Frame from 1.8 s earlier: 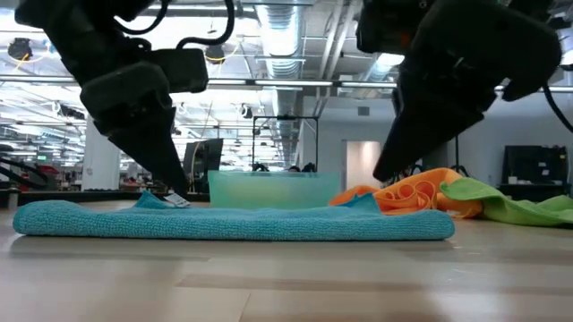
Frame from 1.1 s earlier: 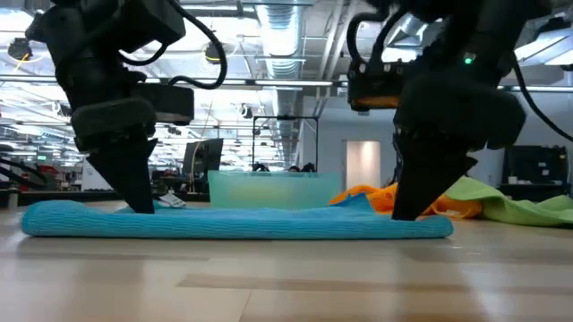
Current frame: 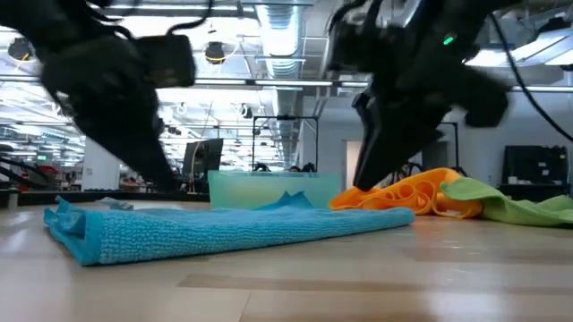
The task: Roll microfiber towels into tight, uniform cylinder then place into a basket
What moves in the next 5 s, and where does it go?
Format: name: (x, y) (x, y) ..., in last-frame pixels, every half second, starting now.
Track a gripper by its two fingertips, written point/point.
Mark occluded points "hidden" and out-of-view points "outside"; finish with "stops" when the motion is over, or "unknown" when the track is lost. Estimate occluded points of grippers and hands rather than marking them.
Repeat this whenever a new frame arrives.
blue microfiber towel: (222, 226) (222, 226) (239, 229) (257, 231) (270, 233) stops
robot's left gripper: (177, 192)/(176, 191) (218, 191)/(220, 192) (229, 214)/(231, 215) (212, 232)/(215, 233) (197, 233)/(202, 232) (214, 185)/(216, 183) (199, 163)/(197, 158) (197, 164)/(192, 160) (203, 164)/(195, 155) (206, 101)/(173, 88) (151, 25)/outside
robot's right gripper: (360, 184)/(356, 181) (294, 130)/(295, 132) (286, 200)/(288, 199) (338, 231)/(338, 227) (375, 215)/(370, 210) (368, 191)/(361, 188) (354, 217)/(348, 212) (366, 220)/(360, 216) (402, 111)/(395, 111) (456, 119)/(445, 120) (401, 63)/(390, 67)

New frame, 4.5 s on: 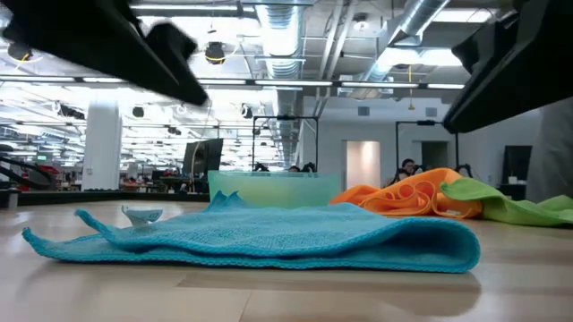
blue microfiber towel: (267, 233) (267, 233) (267, 233) (267, 233) (268, 234) (273, 235) (279, 228) (298, 185) (314, 143) (318, 189) (316, 201)
robot's left gripper: (206, 101)/(173, 88) (151, 25)/outside (120, 113)/(28, 120) (146, 211)/(67, 254) (133, 239)/(77, 270) (112, 255)/(109, 257) (129, 249)/(128, 249) (75, 154)/(74, 154) outside (236, 114)/(236, 114) (243, 142)/(243, 142)
robot's right gripper: (456, 119)/(445, 120) (401, 63)/(390, 67) (422, 37)/(402, 46) (428, 50)/(386, 67) (472, 225)/(408, 204) (473, 253)/(413, 233) (469, 266)/(431, 253) (552, 156)/(544, 157) (512, 17)/(505, 21) (426, 155)/(425, 155) (418, 184)/(418, 184)

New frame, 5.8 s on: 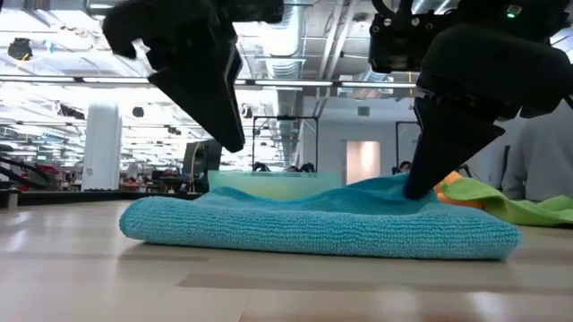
blue microfiber towel: (319, 222) (319, 223) (319, 223) (319, 224) (319, 224) (319, 224) (312, 223) (305, 222) (299, 222) (300, 220) (331, 211)
robot's left gripper: (240, 143)/(236, 149) (238, 159)/(230, 166) (226, 169)/(215, 177) (185, 159)/(152, 168) (184, 170)/(154, 185) (185, 238)/(155, 267) (168, 253)/(150, 271) (152, 249)/(147, 254) (117, 250)/(116, 251) (88, 215)/(87, 215) (74, 197)/(73, 196)
robot's right gripper: (410, 192)/(410, 191) (411, 195)/(411, 191) (435, 115)/(426, 116) (517, 79)/(466, 93) (507, 208)/(448, 187) (497, 218)/(444, 198) (464, 232)/(424, 214) (462, 270)/(433, 251) (492, 237)/(480, 235) (509, 229)/(502, 229) outside

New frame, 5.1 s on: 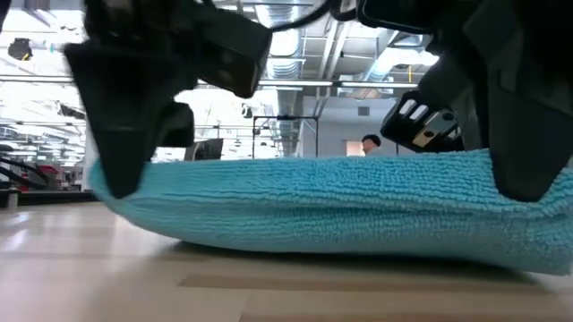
blue microfiber towel: (338, 209) (371, 216) (365, 217) (359, 218) (361, 218) (369, 218) (369, 219) (363, 220) (350, 222) (345, 224) (342, 226)
robot's left gripper: (100, 200)/(99, 200) (178, 201)/(178, 201) (185, 203)/(186, 203) (187, 198)/(187, 198) (199, 181)/(200, 180) (194, 179)/(194, 178) (193, 178)/(194, 177) (187, 174)/(187, 173) (172, 185)/(173, 184) (159, 205)/(157, 187) (125, 196)/(86, 197)
robot's right gripper: outside outside outside outside outside/(536, 93) (549, 124)/(488, 136) outside/(469, 222) outside/(450, 250) (511, 267)/(499, 264) (514, 270)/(504, 268) (501, 270)/(497, 270)

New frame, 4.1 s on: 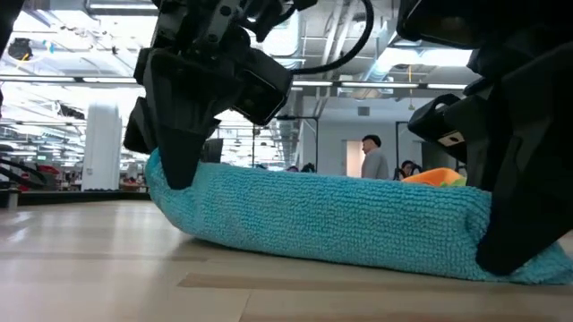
blue microfiber towel: (347, 223) (344, 225) (341, 227) (338, 229) (349, 230) (358, 229) (367, 227) (363, 221) (350, 218) (333, 213) (342, 217)
robot's left gripper: (173, 190)/(174, 189) (149, 210)/(139, 194) (125, 180)/(82, 183) (147, 186)/(75, 214) (182, 208)/(139, 237) (217, 205)/(193, 228) (211, 227)/(183, 247) (187, 266)/(182, 272) (172, 283)/(171, 285) (111, 315)/(106, 316) (102, 317)/(97, 317)
robot's right gripper: (516, 269)/(500, 265) (512, 270)/(507, 269) (501, 271)/(496, 270) (489, 267)/(482, 266) (497, 271)/(492, 270) (498, 272)/(494, 271) (502, 262)/(496, 262) (494, 224)/(474, 225) (532, 212)/(509, 212) outside/(547, 175) (571, 169)/(539, 170)

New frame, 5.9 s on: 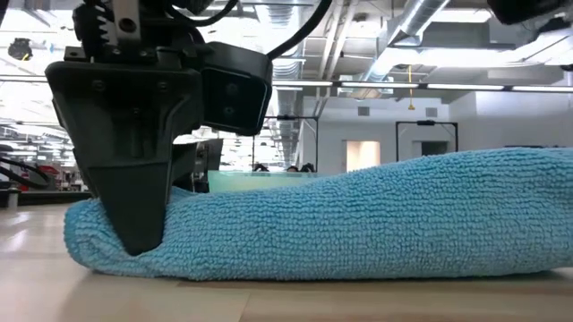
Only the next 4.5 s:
blue microfiber towel: (349, 223) (347, 226) (338, 233) (330, 236) (322, 237) (317, 237) (317, 237) (318, 236) (320, 235) (322, 233)
robot's left gripper: (105, 300)/(104, 298) (113, 292)/(112, 289) (114, 291)/(113, 288) (116, 291)/(115, 287) (122, 297)/(117, 281) (121, 301)/(106, 280) (127, 299)/(105, 279) (137, 284)/(80, 245) (130, 206)/(86, 182) (157, 66)/(79, 24)
robot's right gripper: outside outside outside/(523, 219) outside/(496, 259) (527, 278)/(521, 275) (530, 280)/(521, 276) (533, 282)/(522, 277) (535, 282)/(526, 279) (541, 285)/(532, 281) (531, 283)/(521, 279)

